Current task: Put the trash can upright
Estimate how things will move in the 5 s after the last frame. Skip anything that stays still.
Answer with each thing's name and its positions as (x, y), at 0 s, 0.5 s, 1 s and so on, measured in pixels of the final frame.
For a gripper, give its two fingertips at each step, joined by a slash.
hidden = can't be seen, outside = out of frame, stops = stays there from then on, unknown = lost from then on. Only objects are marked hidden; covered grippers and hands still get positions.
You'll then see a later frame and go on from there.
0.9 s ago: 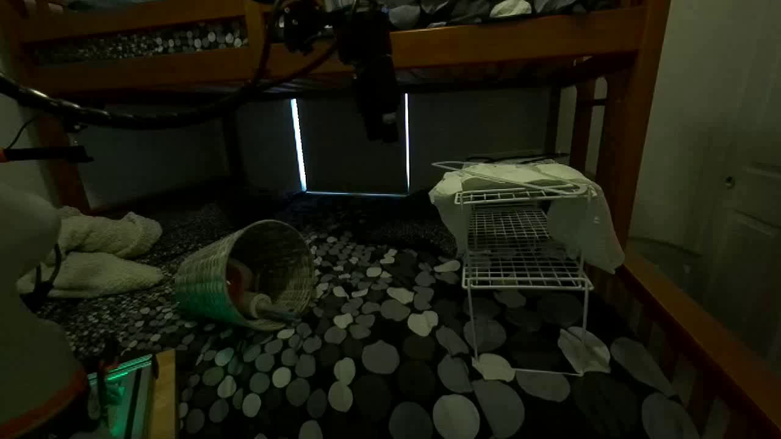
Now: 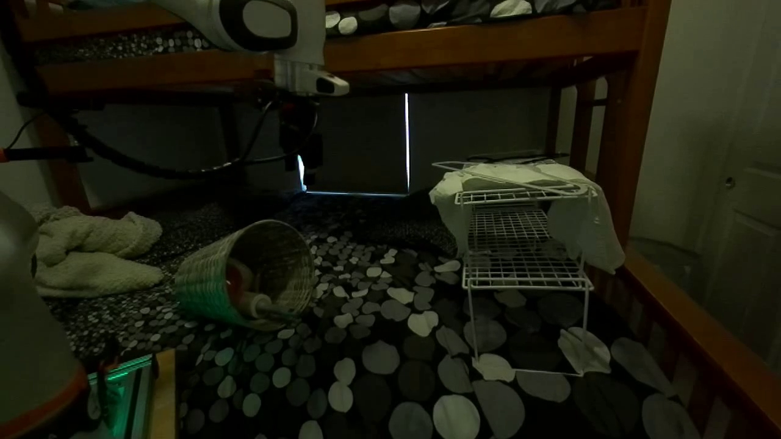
woven wicker trash can: (245, 276) (245, 276) (245, 276) (245, 276) (245, 276) (243, 274) (239, 269) (234, 262) (235, 239) (276, 220) (312, 233)
gripper: (310, 184)/(293, 171) (283, 220)/(256, 202) (274, 231)/(242, 209) (282, 219)/(252, 197) (263, 233)/(238, 210) (261, 235)/(245, 222) (249, 228)/(245, 224) (228, 214)/(223, 210) (225, 184)/(219, 182) (253, 164)/(247, 163) (281, 181)/(276, 181)

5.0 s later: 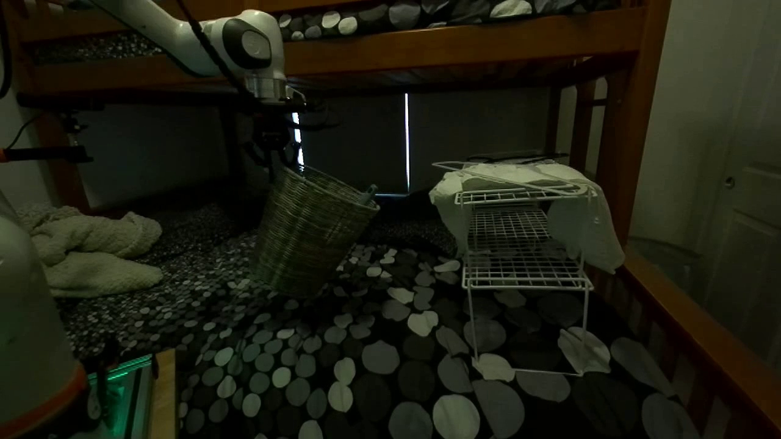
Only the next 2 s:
woven wicker trash can: (312, 233) (353, 227) (383, 229) (379, 242) (360, 259)
gripper: (281, 181)/(276, 181) (314, 185)/(308, 187) (347, 186)/(342, 189) (347, 211)/(339, 216) (310, 211)/(282, 216)

